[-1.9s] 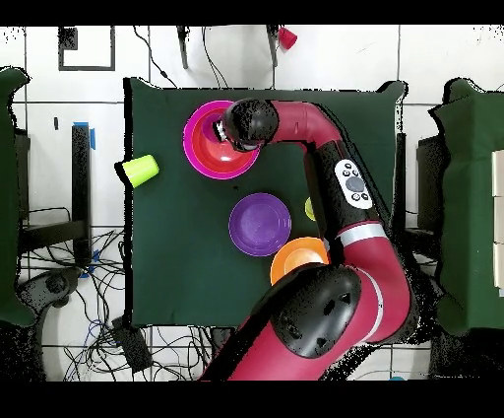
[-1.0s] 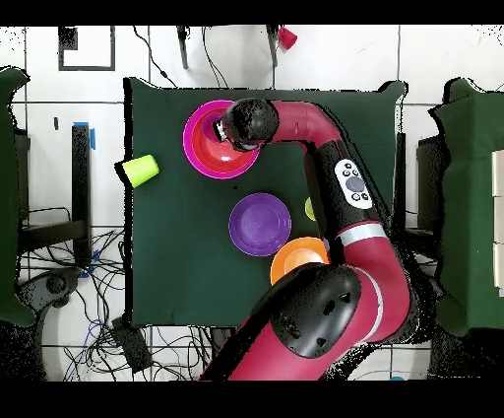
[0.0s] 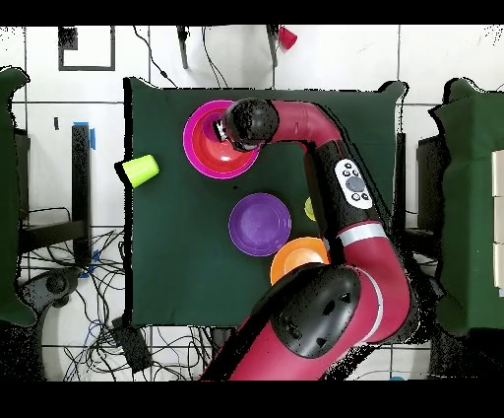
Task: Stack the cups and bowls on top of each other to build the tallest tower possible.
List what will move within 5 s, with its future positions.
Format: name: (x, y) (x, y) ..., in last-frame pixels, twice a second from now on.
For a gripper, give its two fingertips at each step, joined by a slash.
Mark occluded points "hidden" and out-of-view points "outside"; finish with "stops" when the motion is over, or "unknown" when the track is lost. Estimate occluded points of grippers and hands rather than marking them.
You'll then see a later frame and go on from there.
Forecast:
translucent purple cup: (217, 129) (217, 131) (217, 143) (216, 147) (216, 147) (216, 144) (216, 145) (217, 146) (218, 149) stops
gripper: (227, 126)/(227, 126) (227, 127)/(227, 127) (228, 139)/(228, 139) (231, 143)/(231, 143) (231, 144)/(231, 144) (231, 140)/(231, 140) (229, 142)/(229, 142) (230, 142)/(230, 142) (229, 146)/(229, 146) stops

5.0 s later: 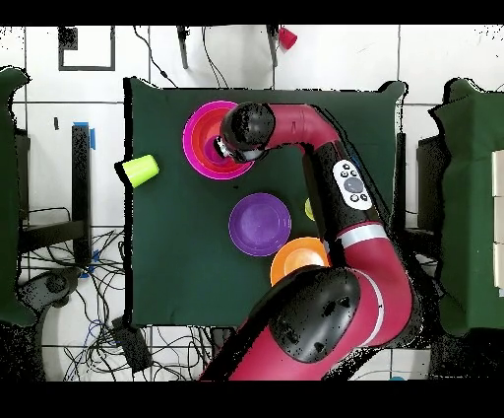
translucent purple cup: (218, 150) (218, 149) (218, 149) (219, 148) (219, 148) (219, 147) (220, 149) (223, 156) (228, 159) (228, 159) (218, 149)
gripper: (229, 147)/(229, 147) (229, 146)/(229, 146) (229, 146)/(229, 146) (230, 145)/(230, 145) (230, 146)/(230, 146) (230, 145)/(230, 145) (231, 147)/(231, 147) (236, 155)/(236, 155) (243, 157)/(243, 157) (240, 155)/(240, 155) (231, 145)/(231, 145)

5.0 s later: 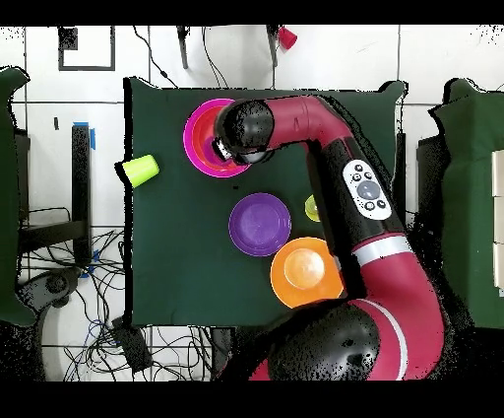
gripper: (232, 146)/(232, 146) (228, 143)/(228, 143) (230, 139)/(230, 139) (230, 139)/(230, 139) (228, 143)/(228, 143) (228, 143)/(228, 143) (228, 141)/(228, 141) (227, 139)/(227, 139) (221, 141)/(234, 135) stops

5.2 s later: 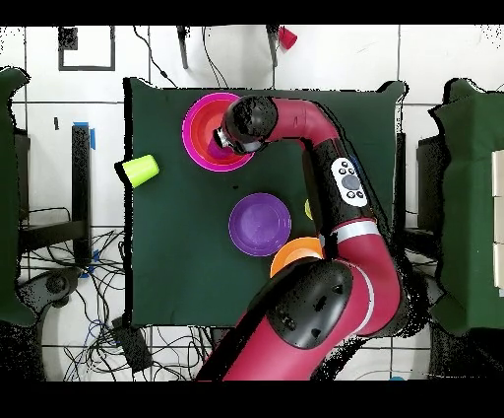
translucent purple cup: (220, 144) (220, 144) (220, 142) (220, 141) (220, 141) (219, 141) (216, 141) (211, 141) (211, 140) (209, 138) (204, 130)
gripper: (221, 141)/(233, 135) (218, 141)/(231, 135) (217, 138)/(231, 131) (216, 136)/(230, 129) (216, 136)/(229, 129) (215, 137)/(229, 130) (217, 136)/(226, 131) (222, 132)/(222, 132) (221, 131)/(221, 131) (220, 130)/(220, 130) (215, 118)/(215, 118)

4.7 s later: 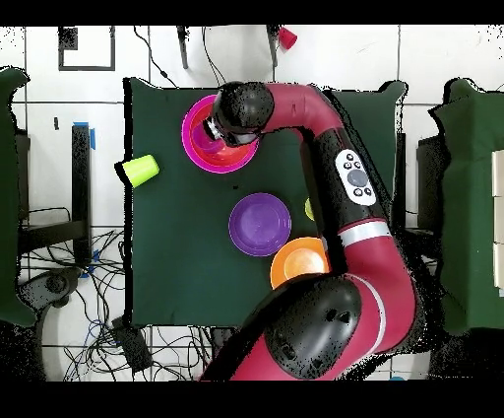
translucent purple cup: (208, 137) (201, 124) (197, 113) (201, 106) (204, 105) (206, 108) (210, 111) (219, 127) (224, 144) (223, 147) (221, 149)
gripper: (220, 129)/(220, 129) (215, 117)/(215, 117) (208, 102)/(208, 102) (213, 96)/(213, 96) (218, 93)/(218, 93) (219, 96)/(219, 96) (222, 99)/(222, 99) (230, 111)/(230, 111) (236, 131)/(236, 131) (234, 139)/(234, 139) (232, 140)/(232, 140)

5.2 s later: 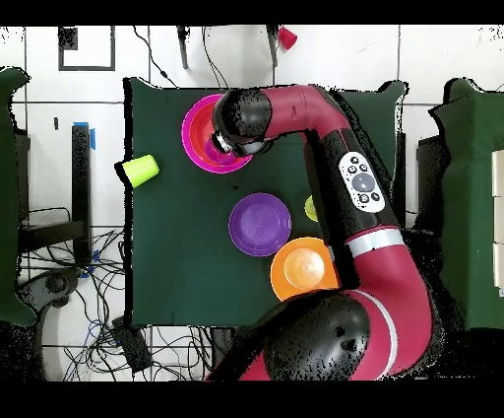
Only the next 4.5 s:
translucent purple cup: (221, 149) (220, 148) (218, 145) (218, 146) (219, 147) (220, 144) (224, 147) (238, 148) (250, 150) (248, 153)
gripper: (232, 140)/(232, 140) (231, 138)/(231, 138) (228, 135)/(228, 135) (229, 135)/(229, 135) (230, 138)/(230, 138) (232, 137)/(232, 137) (236, 139)/(236, 139) (252, 141)/(252, 141) (266, 145)/(266, 145) (264, 148)/(264, 148)

